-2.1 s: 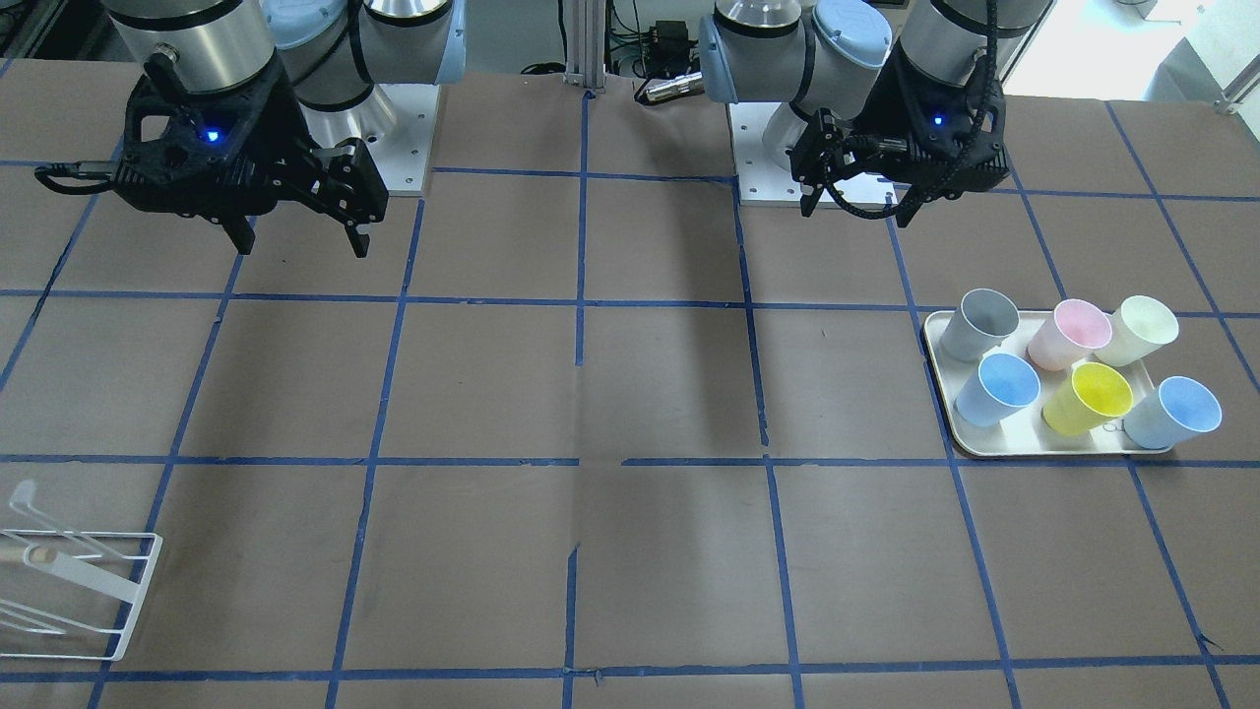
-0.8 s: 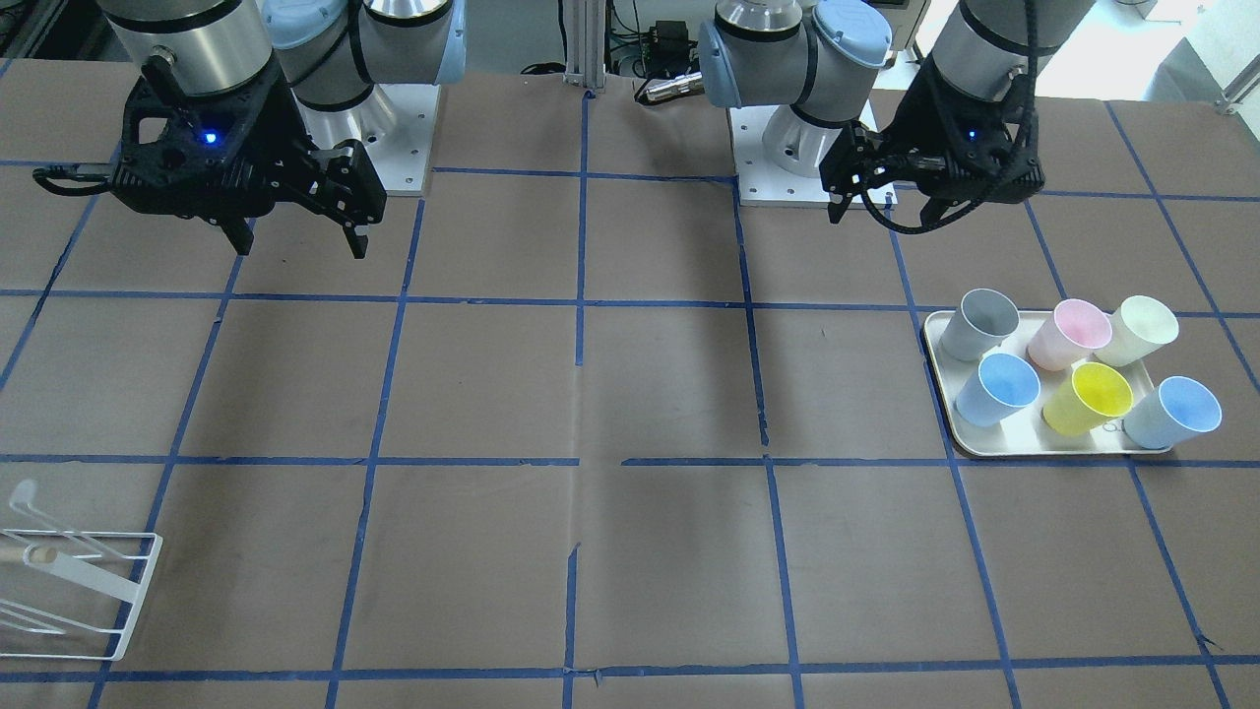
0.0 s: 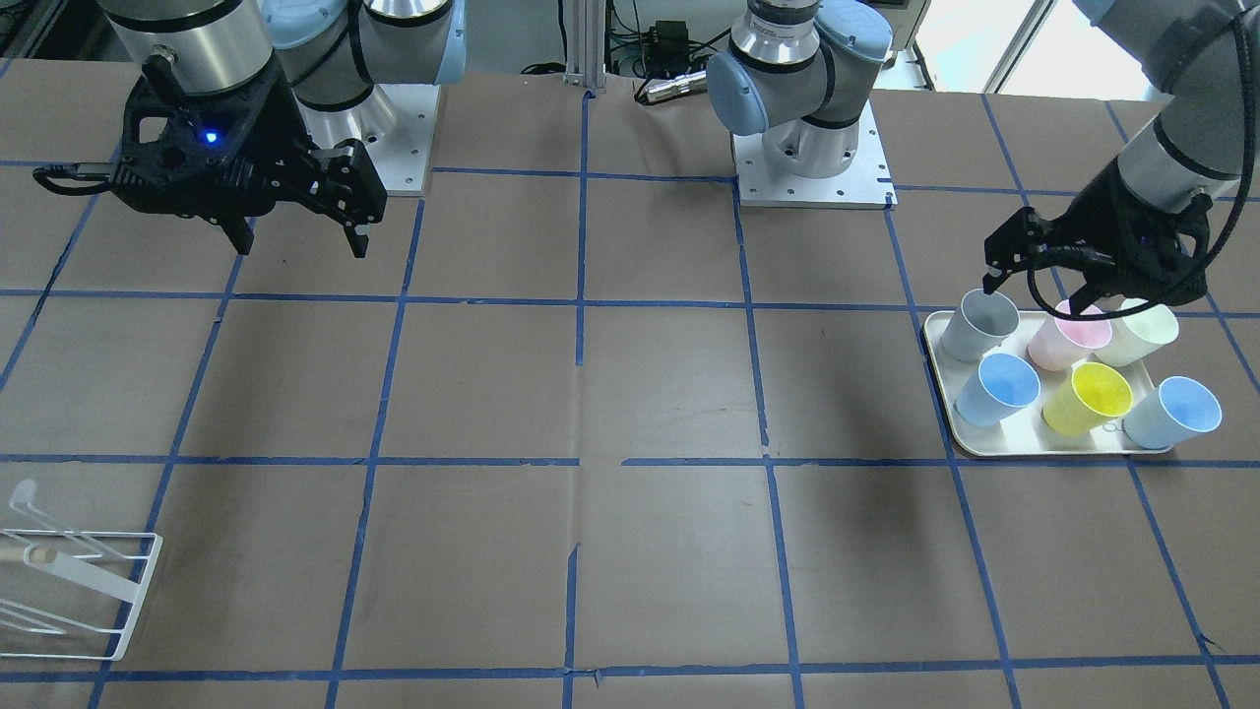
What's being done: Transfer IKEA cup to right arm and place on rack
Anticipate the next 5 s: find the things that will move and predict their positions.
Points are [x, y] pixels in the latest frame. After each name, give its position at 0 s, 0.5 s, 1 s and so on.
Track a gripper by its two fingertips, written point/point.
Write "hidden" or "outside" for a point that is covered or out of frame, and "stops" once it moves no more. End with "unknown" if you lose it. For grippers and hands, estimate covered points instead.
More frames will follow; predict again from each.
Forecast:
light blue cup: [996, 388] [996, 388] [996, 388] [996, 388] [996, 388] [996, 388] [980, 375] [852, 309] [724, 244] [602, 182] [567, 172]
robot's left gripper: [1066, 307]/[987, 288] [1091, 360]/[1016, 335] [1073, 381]/[1008, 355] [1059, 401]/[1010, 378] [1048, 406]/[1004, 385] [1027, 404]/[1011, 396] [1029, 396]/[1027, 395] [973, 345]/[971, 345] [794, 266]/[793, 266] [631, 189]/[630, 188] [573, 170]/[573, 170]
robot's right gripper: [358, 250]/[254, 248] [358, 250]/[254, 247] [357, 250]/[254, 248] [357, 250]/[254, 248] [357, 250]/[254, 248] [357, 250]/[254, 247] [356, 251]/[252, 248] [295, 254]/[190, 248] [171, 255]/[64, 248] [73, 231]/outside [12, 244]/outside

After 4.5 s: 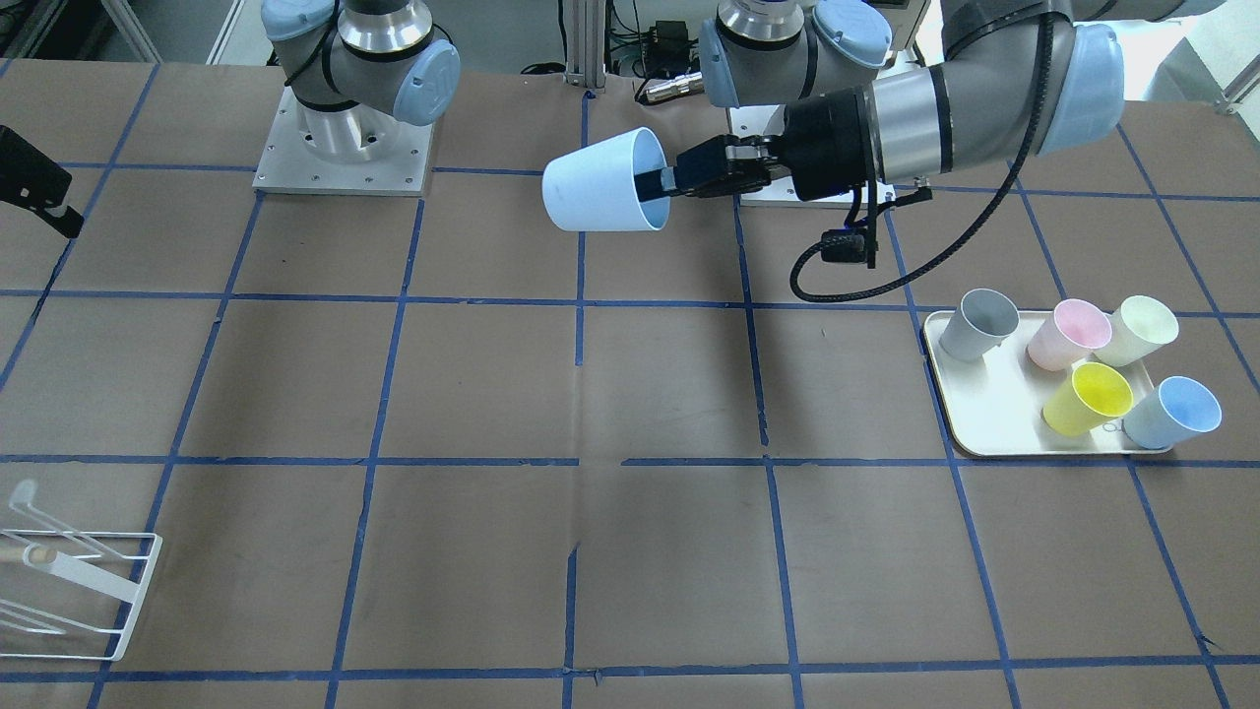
light blue cup: [604, 183] [569, 173] [534, 163] [515, 158] stops
robot's left gripper: [639, 193]/[638, 193] [576, 171]/[575, 171] [545, 160]/[545, 160] stops
robot's right gripper: [77, 232]/outside [12, 242]/outside [63, 243]/[75, 260] [140, 219]/[176, 245] [289, 159]/[312, 203] [346, 132]/[374, 189] [389, 134]/[414, 187] [452, 137]/[464, 180] [478, 131]/[484, 172] [497, 123]/[498, 165] [504, 120]/[504, 158]

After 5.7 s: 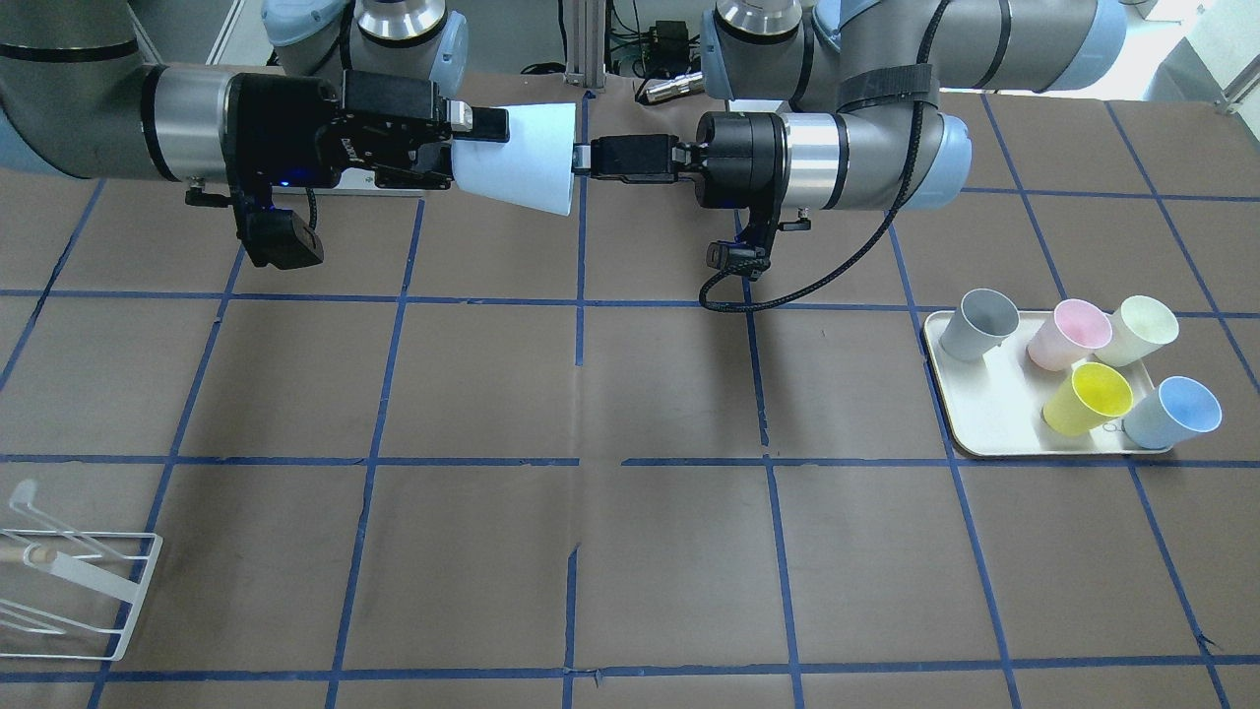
light blue cup: [514, 158] [462, 188] [410, 219] [301, 283] [138, 378] [53, 439] [9, 481] [26, 498] [37, 501] [49, 504] [51, 504]
robot's left gripper: [540, 159]/[540, 158] [571, 171]/[570, 164] [633, 206]/[622, 200] [747, 279]/[701, 279] [887, 271]/[811, 273] [923, 227]/[838, 230] [899, 222]/[813, 219] [895, 221]/[809, 215] stops
robot's right gripper: [507, 126]/[506, 158] [492, 131]/[490, 164] [430, 168]/[415, 201] [330, 241]/[290, 267] [168, 348]/[101, 362] [53, 420]/outside [28, 452]/outside [48, 467]/outside [67, 483]/outside [76, 453]/outside [195, 359]/[83, 361]

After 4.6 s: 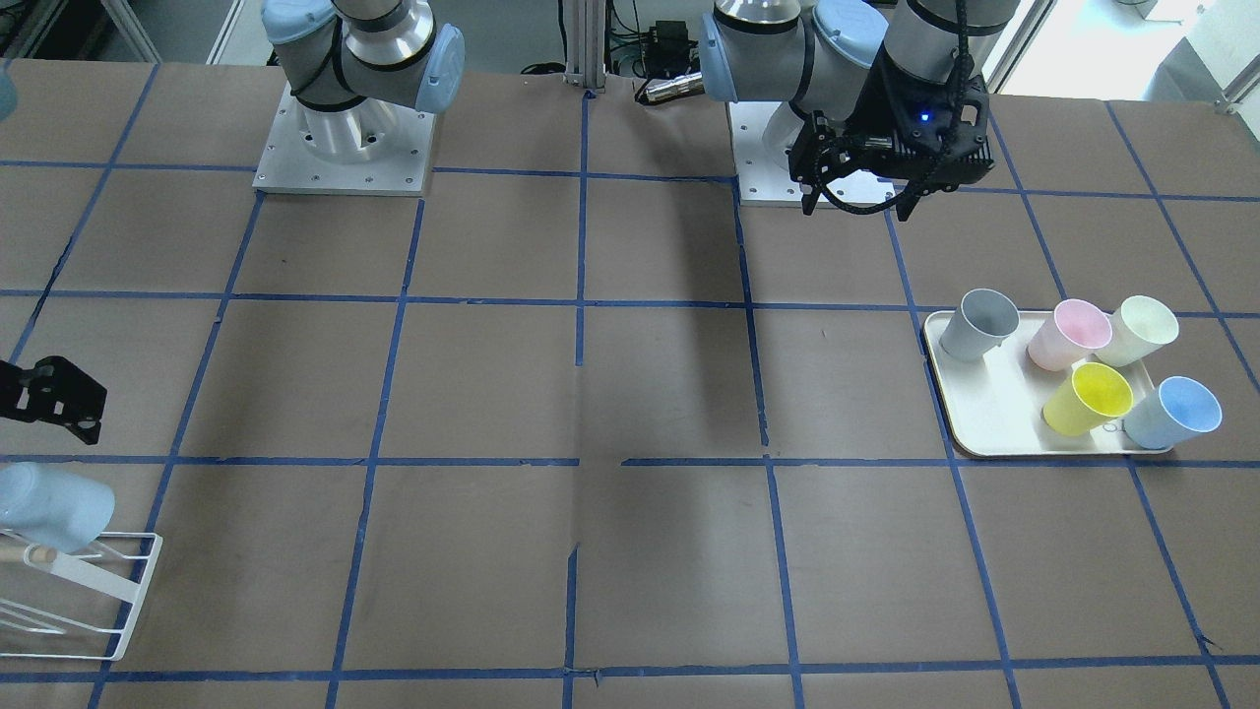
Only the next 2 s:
robot's right gripper: [93, 434]/outside [226, 340]/[114, 340] [332, 245]/[223, 239] [379, 222]/[274, 221] [381, 216]/[277, 214]

